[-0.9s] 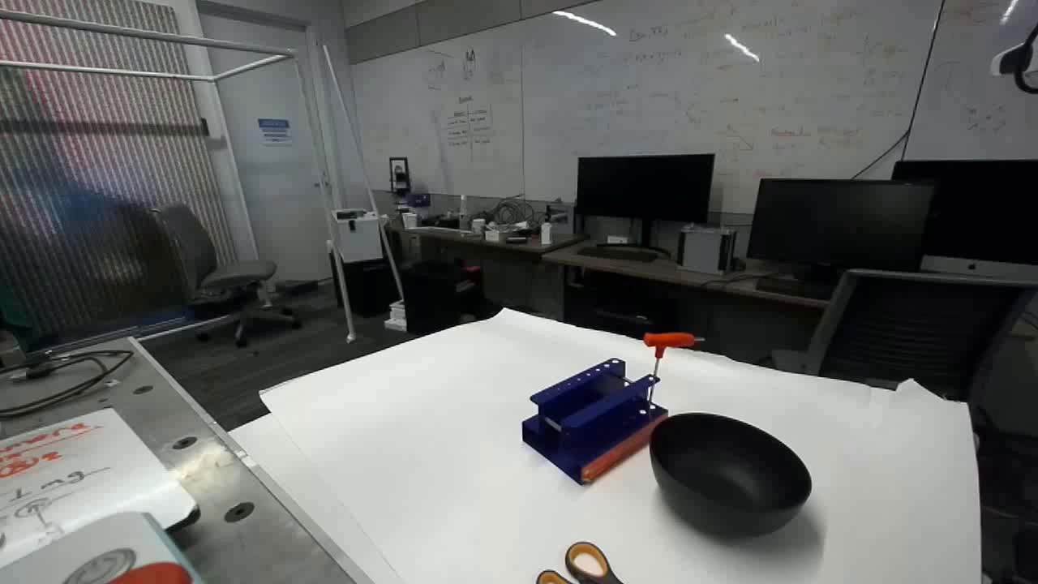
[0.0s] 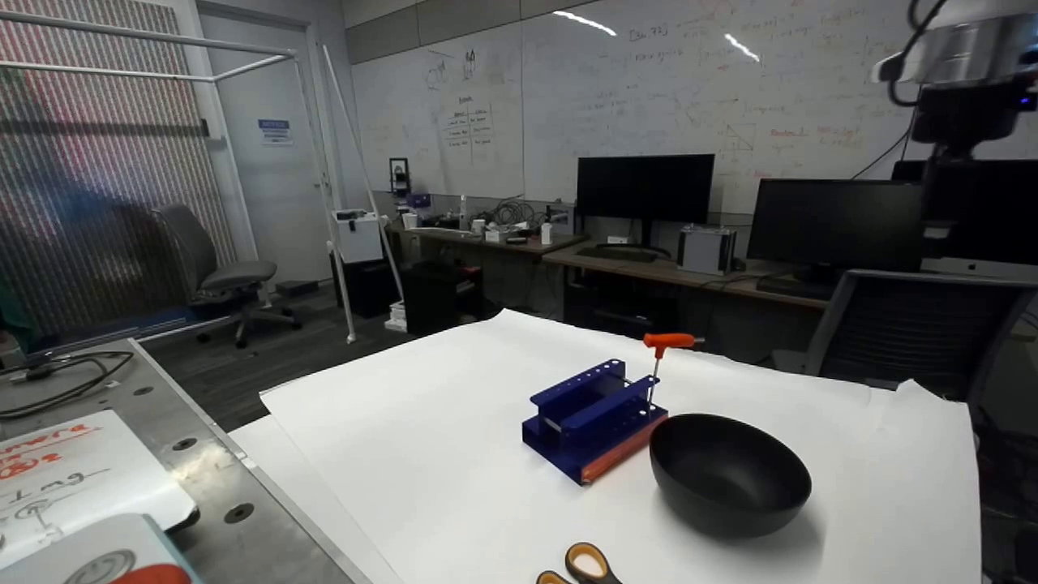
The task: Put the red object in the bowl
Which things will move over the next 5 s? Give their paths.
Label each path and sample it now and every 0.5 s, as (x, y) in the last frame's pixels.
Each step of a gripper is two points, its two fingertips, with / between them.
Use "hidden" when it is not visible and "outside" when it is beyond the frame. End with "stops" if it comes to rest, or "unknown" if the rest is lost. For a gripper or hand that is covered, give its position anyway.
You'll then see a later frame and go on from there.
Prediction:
red T-handle hex key: (665, 352) (665, 352) (665, 352) (665, 352) (665, 352) (665, 349) (685, 309) (770, 275) (790, 322) (738, 357) (694, 388)
gripper: (930, 232)/(931, 258) (776, 278)/(780, 306) (710, 311)/(716, 337) (687, 331)/(693, 354) (677, 351)/(680, 366) (672, 352)/(673, 358) (689, 312)/(688, 317) (790, 271)/(787, 274) (811, 319)/(808, 320) (754, 359)/(750, 359) (710, 394)/(705, 395)

